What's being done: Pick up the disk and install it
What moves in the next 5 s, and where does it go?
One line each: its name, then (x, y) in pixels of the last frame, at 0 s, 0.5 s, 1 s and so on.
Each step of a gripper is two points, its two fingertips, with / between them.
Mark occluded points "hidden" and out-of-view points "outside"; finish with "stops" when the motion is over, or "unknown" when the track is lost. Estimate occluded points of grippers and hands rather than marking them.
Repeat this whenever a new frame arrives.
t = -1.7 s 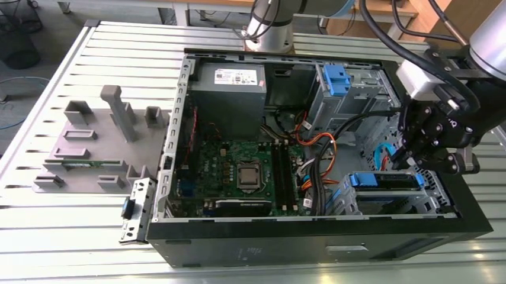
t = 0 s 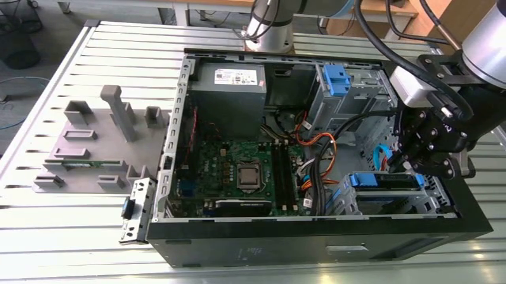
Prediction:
black two-finger gripper: (387, 163)/(389, 169) (387, 164)/(389, 169) (387, 164)/(389, 170) (387, 165)/(388, 170) (387, 165)/(388, 170) (387, 166)/(388, 171) (386, 167)/(388, 172) (386, 167)/(387, 173) (384, 169)/(386, 174) (382, 169)/(386, 177) (380, 167)/(387, 181)

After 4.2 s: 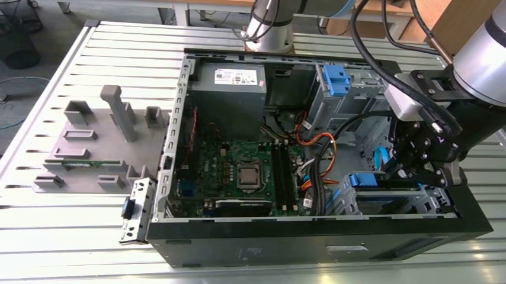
black two-finger gripper: (383, 170)/(385, 175) (381, 168)/(386, 179) (381, 166)/(387, 180) (383, 164)/(390, 179) (385, 163)/(392, 178) (387, 161)/(394, 177) (388, 159)/(395, 176) (389, 159)/(396, 175) stops

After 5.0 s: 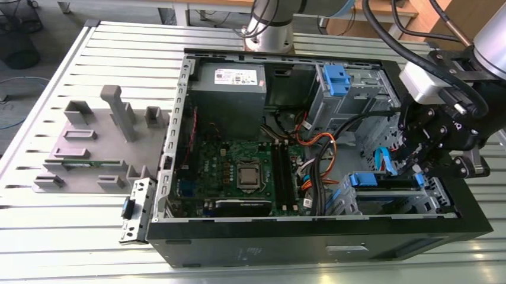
black two-finger gripper: (392, 157)/(399, 174) (391, 154)/(398, 170) (392, 152)/(399, 168) (396, 152)/(403, 168) (400, 151)/(406, 167) (401, 151)/(407, 167) (403, 151)/(408, 166) (403, 151)/(409, 165) (404, 151)/(409, 165) (408, 151)/(412, 165) (410, 153)/(413, 164)

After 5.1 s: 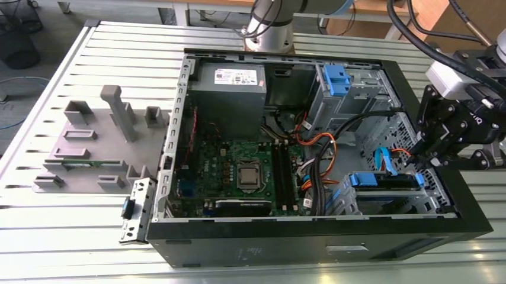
black two-finger gripper: (410, 153)/(414, 163) (410, 154)/(414, 163) (412, 157)/(414, 163) (412, 157)/(414, 163) (411, 157)/(414, 163) (407, 158)/(409, 163) (404, 159)/(407, 165) (404, 162)/(406, 167) (405, 165)/(407, 170) stops

